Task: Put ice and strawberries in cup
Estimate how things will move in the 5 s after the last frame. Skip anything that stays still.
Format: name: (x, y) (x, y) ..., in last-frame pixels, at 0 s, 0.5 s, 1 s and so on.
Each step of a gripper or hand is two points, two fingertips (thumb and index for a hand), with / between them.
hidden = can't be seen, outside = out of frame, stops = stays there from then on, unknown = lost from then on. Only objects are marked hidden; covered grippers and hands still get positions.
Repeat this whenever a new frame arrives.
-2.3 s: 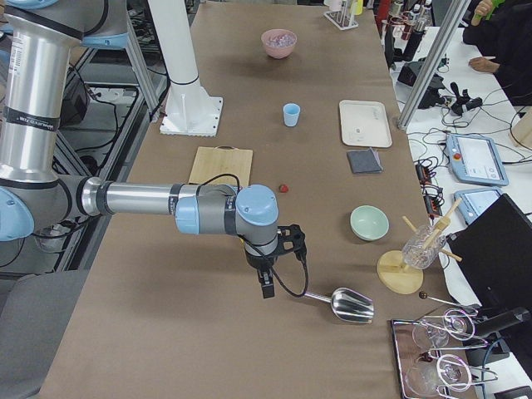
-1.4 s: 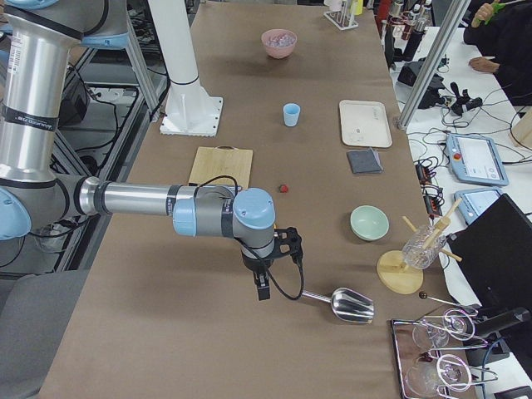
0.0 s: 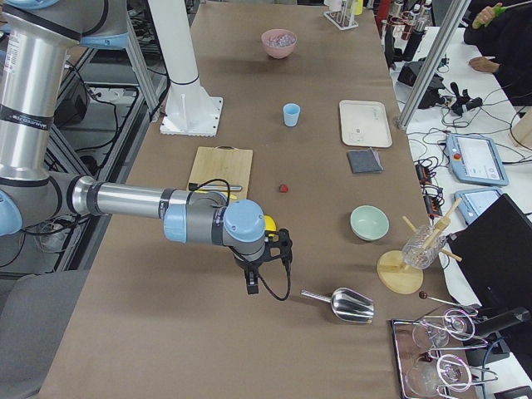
robot's left gripper: outside/(283, 0) outside/(284, 0) outside/(284, 0) outside/(283, 1) outside/(282, 2) outside/(282, 6) (290, 11)/(281, 16) (290, 23)/(280, 27) (290, 29)/(281, 33) (288, 35)/(280, 39) (287, 38)/(280, 42)
robot's right gripper: (251, 257)/(253, 287) (251, 257)/(254, 287) (251, 257)/(254, 287) (251, 257)/(253, 287) (250, 258)/(252, 289) (249, 260)/(251, 291) (248, 261)/(251, 292) (248, 262)/(250, 292) (247, 264)/(249, 294) stops

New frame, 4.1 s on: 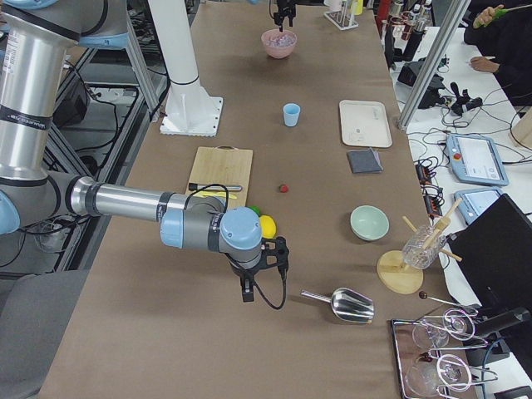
clear ice cube: (282, 42) (282, 42) (282, 42) (282, 42) (282, 42) (282, 41) (282, 39) (287, 36) (290, 44) (291, 60) (291, 76)
robot's left gripper: (290, 31)/(281, 36) (287, 36)/(279, 40) (287, 39)/(280, 43) (287, 42)/(280, 45) (286, 43)/(279, 47) (284, 45)/(279, 47) (284, 43)/(281, 44) (288, 35)/(286, 37) (296, 42)/(294, 43) (296, 61)/(294, 62) (295, 81)/(293, 83)

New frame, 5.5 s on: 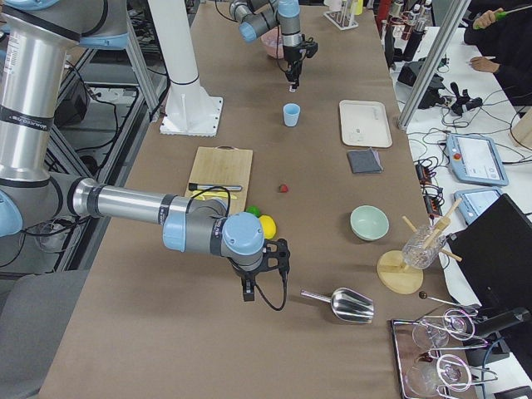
clear ice cube: (292, 90) (292, 100) (293, 110) hidden hidden hidden hidden hidden hidden hidden hidden
robot's left gripper: (297, 93)/(295, 95) (299, 102)/(297, 105) (301, 102)/(297, 107) (308, 80)/(301, 90) (315, 56)/(306, 64) (309, 31)/(300, 39) (297, 20)/(288, 27) (289, 28)/(280, 33) (283, 36)/(275, 39) (280, 38)/(273, 41) (278, 40)/(271, 43)

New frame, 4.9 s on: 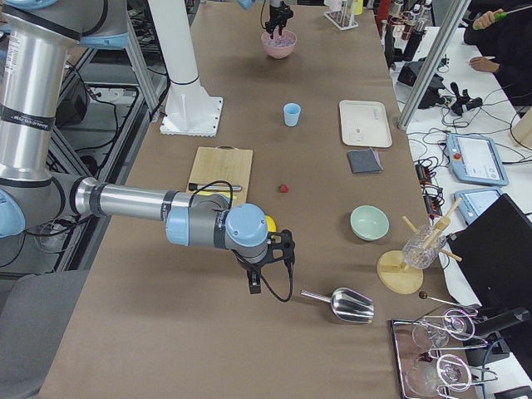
clear ice cube: (273, 38) (273, 38) (273, 38) (273, 38) (273, 37) (274, 35) (286, 48) (295, 64) (295, 80) (294, 95) (294, 105)
green-handled stick tool: (506, 14) (506, 14) (506, 14) (506, 14) (506, 14) (506, 14) (506, 14) (507, 17) (509, 26) (510, 34) (511, 39)
hand on the right: (495, 17)/(490, 21) (495, 17)/(490, 21) (495, 17)/(490, 21) (495, 17)/(490, 21) (495, 17)/(490, 21) (495, 17)/(490, 21) (495, 17)/(490, 21) (495, 21)/(492, 25) (498, 31)/(495, 37) (500, 40)/(498, 49) (501, 45)/(500, 55)
robot's left gripper: (279, 39)/(271, 43) (277, 41)/(270, 44) (275, 40)/(268, 43) (274, 41)/(269, 43) (272, 42)/(269, 43) (276, 37)/(273, 38) (291, 41)/(289, 42) (296, 76)/(294, 78) (293, 90)/(292, 92) (296, 101)/(294, 103) (297, 105)/(294, 109)

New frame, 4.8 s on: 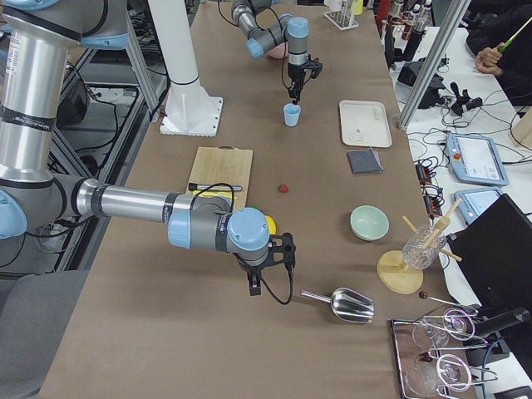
robot's left gripper: (296, 104)/(295, 107) (299, 99)/(292, 108) (305, 81)/(297, 90) (306, 60)/(296, 68) (293, 42)/(286, 49) (289, 33)/(282, 40) (282, 29)/(279, 36) (278, 33)/(276, 40) (274, 39)/(271, 46) (271, 43)/(267, 50) (269, 42)/(265, 48)

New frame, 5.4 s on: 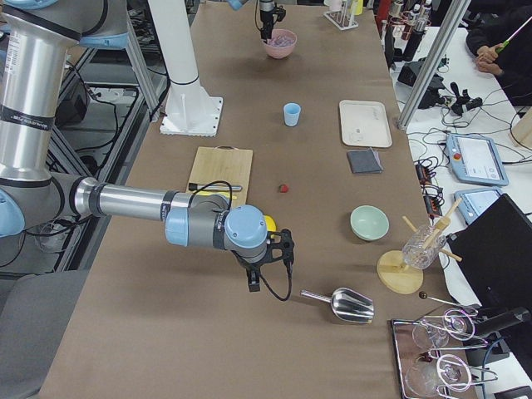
clear ice cube: (274, 43) (274, 43) (274, 43) (274, 43) (274, 43) (274, 43) (274, 43) (278, 43) (283, 42) (292, 46) (301, 49)
robot's left gripper: (269, 43)/(265, 48) (269, 44)/(265, 48) (269, 44)/(266, 48) (267, 45)/(264, 48) (272, 43)/(269, 46) (278, 42)/(274, 46) (278, 42)/(275, 45) (280, 41)/(277, 45) (286, 41)/(283, 45) (295, 45)/(292, 48) (304, 53)/(302, 58)

